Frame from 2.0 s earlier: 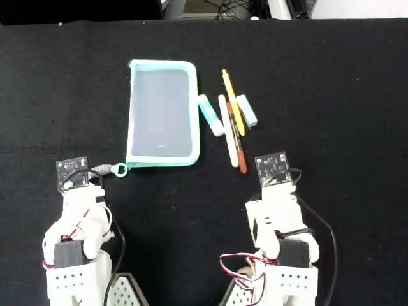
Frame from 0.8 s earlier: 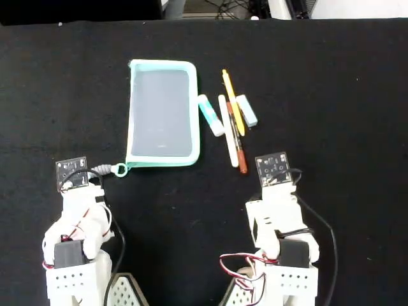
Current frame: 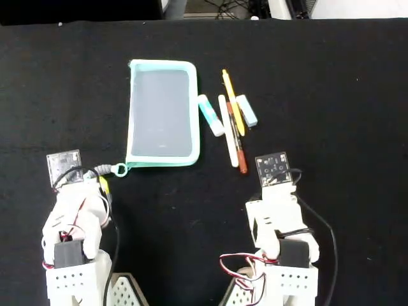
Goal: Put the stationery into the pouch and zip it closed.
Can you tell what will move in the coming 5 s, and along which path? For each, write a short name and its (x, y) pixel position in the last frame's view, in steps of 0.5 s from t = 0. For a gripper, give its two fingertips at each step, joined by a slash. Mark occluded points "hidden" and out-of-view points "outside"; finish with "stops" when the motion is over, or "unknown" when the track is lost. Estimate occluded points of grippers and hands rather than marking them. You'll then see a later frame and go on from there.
mint-edged translucent zip pouch: (163, 113) (163, 113) (163, 113) (163, 113) (163, 113) (163, 113) (166, 115) (173, 117) stops
left gripper: (101, 177)/(82, 180) (90, 157)/(72, 165) (106, 156)/(78, 157) (133, 163)/(106, 161) (129, 171)/(108, 164) (128, 173)/(113, 165) (150, 174)/(135, 165) (178, 175)/(154, 164) (129, 155)/(95, 153) (89, 170)/(56, 175) (87, 170)/(53, 176)
right gripper: (260, 194)/(268, 193) (260, 194)/(268, 193) (260, 194)/(268, 193) (260, 194)/(268, 193) (260, 194)/(268, 193) (260, 194)/(268, 193) (260, 193)/(267, 191) (254, 189)/(262, 187) (228, 179)/(239, 175) (191, 172)/(211, 163) (168, 172)/(190, 163)

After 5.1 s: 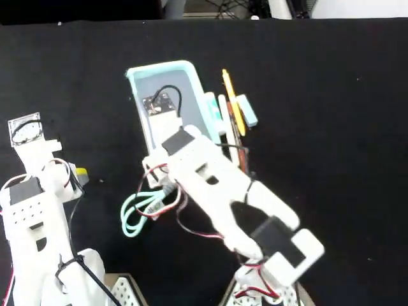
green and white glue stick: (215, 113) (215, 113) (215, 113) (215, 113) (215, 113) (215, 112) (215, 106) (215, 105) (209, 93) stops
right gripper: (163, 172)/(186, 163) (157, 170)/(180, 161) (171, 159)/(194, 154) (165, 164)/(189, 158) (162, 167)/(186, 159) (165, 165)/(186, 156) (175, 153)/(190, 148) (180, 152)/(190, 148) (199, 151)/(210, 147) (192, 171)/(206, 160) (194, 185)/(207, 170)

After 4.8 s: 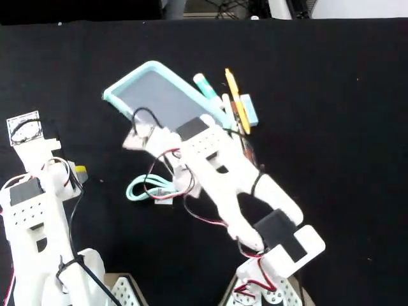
mint-edged translucent zip pouch: (168, 115) (168, 115) (169, 112) (171, 106) (173, 101) (185, 116) (199, 127) (207, 125) stops
brown and black marker: (242, 136) (242, 136) hidden hidden hidden hidden (251, 136) stops
left gripper: (86, 168)/(52, 175) (86, 168)/(52, 174) (86, 168)/(53, 174) (87, 169)/(53, 175) (88, 170)/(54, 176) (92, 170)/(58, 175) (95, 170)/(61, 174) stops
right gripper: (194, 185)/(208, 168) (195, 186)/(206, 172) (197, 172)/(207, 161) (201, 149)/(210, 141) (204, 126)/(214, 120) (208, 136)/(218, 131) (218, 155)/(228, 150) (229, 170)/(239, 164) (233, 165)/(245, 161) (232, 172)/(247, 164) (228, 174)/(244, 166)

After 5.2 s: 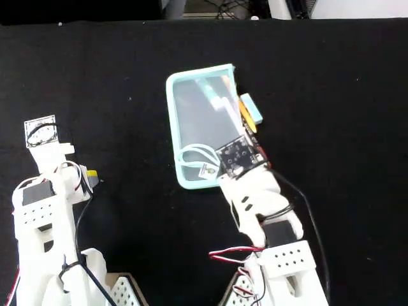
right gripper: (226, 168)/(242, 161) (233, 177)/(248, 169) (229, 180)/(243, 171) (221, 173)/(237, 164) (227, 183)/(240, 174) (222, 199)/(233, 188) (218, 178)/(236, 169) (229, 178)/(251, 171) (226, 186)/(251, 179) (222, 196)/(243, 186) (231, 205)/(248, 194)

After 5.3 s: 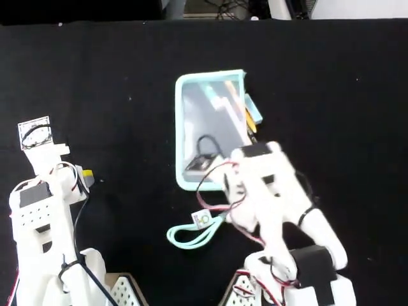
mint-edged translucent zip pouch: (212, 131) (212, 131) (212, 131) (210, 131) (207, 131) (204, 129) (203, 128) (203, 128) (203, 128) (204, 126) (211, 121)
left gripper: (92, 171)/(59, 177) (92, 171)/(59, 177) (92, 171)/(59, 177) (92, 171)/(59, 177) (92, 171)/(59, 177) (92, 171)/(59, 177) (92, 171)/(59, 177) (92, 171)/(59, 177) (92, 171)/(59, 177) (94, 171)/(60, 176) (115, 166)/(75, 166)
right gripper: (237, 210)/(251, 199) (232, 195)/(252, 187) (231, 205)/(248, 197) (232, 208)/(245, 201) (231, 208)/(241, 201) (238, 207)/(247, 201) (242, 207)/(250, 202) (241, 205)/(250, 201) (242, 203)/(250, 198) (247, 193)/(255, 188) (257, 164)/(267, 159)

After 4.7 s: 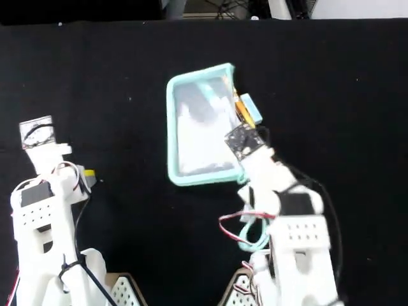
mint-edged translucent zip pouch: (205, 125) (213, 121) (216, 121) (220, 123) (221, 133) (215, 137) (213, 143) (204, 158) (190, 180) (183, 188) (180, 190)
left gripper: (95, 171)/(61, 176) (133, 171)/(93, 165) (184, 187)/(143, 167) (184, 161)/(139, 142) (191, 159)/(143, 139) (202, 175)/(150, 151) (209, 173)/(152, 149) (182, 148)/(115, 134) (143, 127)/(77, 122) (161, 145)/(102, 129) (166, 150)/(110, 131)
right gripper: (251, 185)/(260, 180) (258, 158)/(268, 153) (258, 148)/(268, 143) (260, 123)/(272, 119) (254, 107)/(267, 102) (236, 100)/(251, 90) (226, 97)/(241, 82) (209, 116)/(223, 100) (191, 146)/(205, 131) (185, 163)/(197, 146) (184, 166)/(196, 149)

